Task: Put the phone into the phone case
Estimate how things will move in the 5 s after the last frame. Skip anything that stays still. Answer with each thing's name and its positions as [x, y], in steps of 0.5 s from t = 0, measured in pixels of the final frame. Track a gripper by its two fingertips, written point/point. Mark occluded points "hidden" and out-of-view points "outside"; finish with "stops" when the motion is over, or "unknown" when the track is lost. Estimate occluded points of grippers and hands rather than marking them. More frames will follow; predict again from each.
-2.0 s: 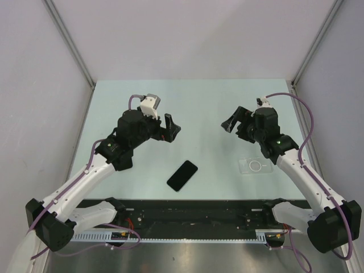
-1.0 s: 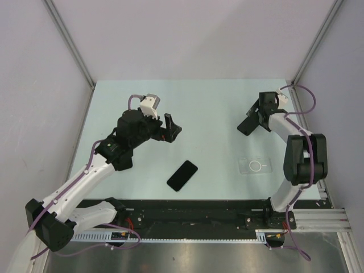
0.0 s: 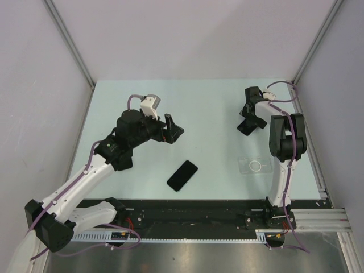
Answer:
black phone: [252, 122] [251, 122] [234, 126] [221, 131] [220, 133] [220, 132] [221, 134] [222, 137] [219, 141] [210, 145] [183, 145]
black phone case: [123, 155] [123, 155] [123, 155] [123, 155] [123, 155] [129, 153] [146, 148] [155, 150] [159, 151] stops
robot's left gripper: [167, 124]/[183, 129] [166, 125]/[183, 129] [143, 126]/[157, 122] [110, 146]/[121, 137] [111, 156]/[121, 150] [118, 153]/[121, 151] [142, 148]/[142, 148] [147, 149]/[147, 149] [151, 151]/[153, 150] [146, 149]/[155, 143] [138, 145]/[146, 139]
robot's right gripper: [247, 118]/[261, 126] [249, 118]/[260, 125] [229, 122]/[242, 125] [213, 128]/[226, 129] [213, 128]/[225, 129] [213, 127]/[225, 128] [214, 132]/[227, 132] [216, 135]/[229, 135] [214, 139]/[227, 137] [204, 144]/[217, 142] [177, 138]/[189, 137]

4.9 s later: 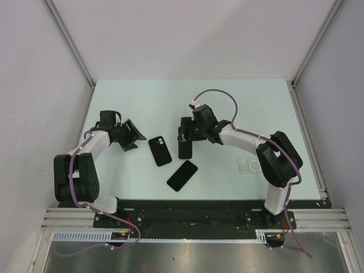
black phone: [185, 144] [162, 150] [160, 151] [161, 151] [164, 151] [165, 150] stops
black phone case: [160, 151] [160, 151] [160, 151] [161, 151] [164, 151] [165, 150] stops
robot's left gripper: [138, 146]/[146, 139] [138, 148]/[146, 141] [133, 149]/[142, 140] [131, 147]/[140, 138] [131, 147]/[140, 137] [134, 146]/[142, 137] [143, 140]/[152, 134] [150, 144]/[157, 140] [153, 144]/[157, 142] [158, 143]/[161, 142] [154, 145]/[158, 143]
robot's right gripper: [179, 138]/[192, 137] [156, 136]/[168, 135] [152, 144]/[165, 140] [154, 147]/[166, 142] [156, 148]/[169, 143] [157, 146]/[171, 142] [170, 137]/[181, 135] [168, 140]/[176, 139] [170, 144]/[177, 143] stops

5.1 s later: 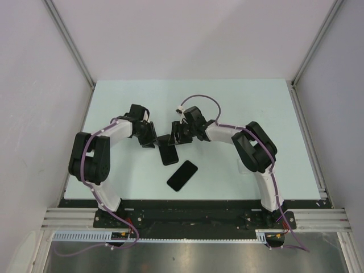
black phone: [168, 150] [168, 150] [168, 150] [168, 150] [168, 150] [169, 149] [167, 149] [168, 149] [169, 148] [178, 139] [181, 137]
black phone case: [168, 150] [168, 150] [168, 150] [168, 150] [168, 150] [169, 149] [167, 149] [168, 149] [169, 148] [178, 139] [181, 137]
robot's left gripper: [155, 146]/[159, 145] [159, 147]/[161, 146] [160, 148]/[162, 147] [159, 148]/[161, 147] [160, 148]/[161, 148] [161, 149]/[161, 149] [160, 150]/[160, 150] [160, 150]/[160, 150] [159, 150]/[160, 150] [153, 135]/[160, 130] [162, 130]/[166, 126]
robot's right gripper: [169, 144]/[177, 144] [169, 146]/[176, 146] [167, 141]/[173, 143] [170, 143]/[178, 144] [167, 144]/[176, 145] [166, 140]/[174, 144] [165, 139]/[171, 143] [169, 143]/[172, 144] [171, 144]/[172, 144] [183, 132]/[183, 132] [186, 130]/[186, 131]

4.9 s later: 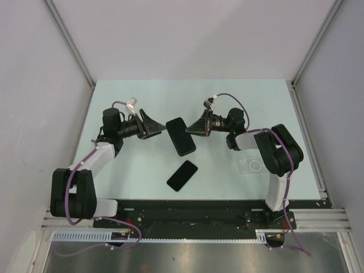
robot's left gripper: [161, 131]/[166, 127] [168, 129]/[170, 126] [169, 129]/[170, 128] [171, 130]/[171, 130] [172, 132]/[174, 130] [173, 132]/[174, 128] [174, 132]/[174, 132] [173, 134]/[176, 131] [182, 134]/[182, 134] [183, 137]/[183, 137] [185, 143]/[185, 143]
robot's right gripper: [186, 130]/[186, 130] [186, 133]/[186, 133] [186, 134]/[186, 134] [186, 134]/[186, 136] [186, 135]/[186, 135] [186, 135]/[186, 135] [187, 133]/[187, 136] [187, 131]/[187, 131] [188, 124]/[188, 125] [194, 124]/[192, 126] [197, 128]/[195, 130]

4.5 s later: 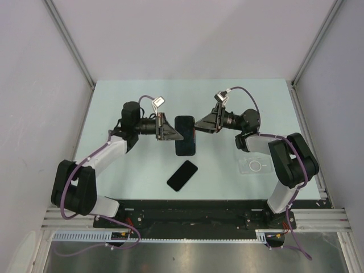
black phone: [185, 135] [186, 139] [188, 142] [188, 145] [186, 150] [184, 152] [183, 152] [185, 145] [185, 145] [187, 144] [188, 144]
black phone case: [185, 135] [186, 139] [188, 142] [188, 145] [186, 150] [184, 152] [183, 152] [185, 145] [185, 145] [187, 144] [188, 144]
robot's left gripper: [183, 138]/[183, 138] [185, 144]/[185, 144] [186, 145]/[186, 145] [186, 147]/[186, 147] [187, 146]/[188, 146] [188, 136]/[188, 136] [187, 136]/[187, 136] [186, 129]/[186, 129] [180, 130]/[181, 129] [177, 128]/[179, 127] [181, 136]/[183, 135]
robot's right gripper: [195, 124]/[193, 126] [197, 128]/[195, 130] [196, 130]/[196, 130] [195, 131]/[196, 131] [194, 132]/[194, 132] [190, 136]/[190, 136] [189, 137]/[189, 137] [191, 149]/[190, 148] [193, 147]/[193, 147] stops

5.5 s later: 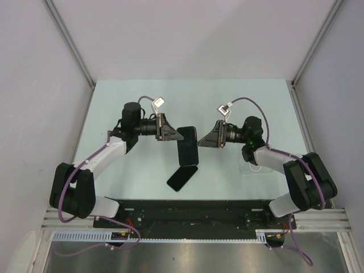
black phone: [188, 146] [188, 153] [188, 154] [188, 152] [185, 145] [178, 135] [178, 138] stops
black phone case: [188, 146] [188, 153] [188, 154] [188, 152] [185, 145] [178, 135] [178, 138] stops
robot's left gripper: [183, 138]/[183, 138] [185, 144]/[185, 144] [184, 144]/[184, 144] [185, 143]/[185, 143] [182, 135]/[182, 135] [177, 128]/[177, 128] [171, 129]/[176, 128] [157, 123]/[173, 121] [152, 145]/[168, 144] [158, 139]/[172, 138] [159, 140]/[173, 138]
robot's right gripper: [197, 143]/[197, 142] [197, 131]/[197, 130] [193, 135]/[193, 135] [193, 135]/[195, 135] [195, 135]/[205, 136] [202, 137]/[214, 137] [207, 135]/[220, 136] [230, 139]/[245, 150] [261, 147]/[270, 159] [238, 141]/[252, 136] [242, 158]/[247, 148]

